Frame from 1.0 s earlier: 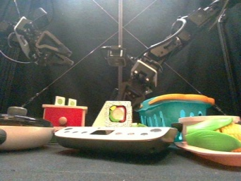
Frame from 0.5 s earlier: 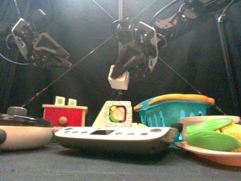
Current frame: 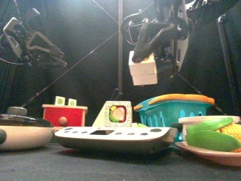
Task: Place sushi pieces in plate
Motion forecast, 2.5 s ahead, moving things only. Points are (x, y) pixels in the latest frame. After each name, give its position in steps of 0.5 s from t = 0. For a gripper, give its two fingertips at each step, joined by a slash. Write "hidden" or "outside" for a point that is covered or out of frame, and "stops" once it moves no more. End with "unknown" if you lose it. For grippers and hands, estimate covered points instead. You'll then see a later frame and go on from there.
white cube-shaped sushi piece: (143, 68) (186, 73) hidden hidden hidden hidden
left gripper: (64, 55)/(66, 65) (63, 56)/(66, 65) (62, 57)/(65, 67) (61, 58)/(64, 68) (59, 59)/(62, 69) (59, 59)/(62, 69)
right gripper: (135, 61)/(147, 70) (176, 67)/(189, 75) outside outside outside outside

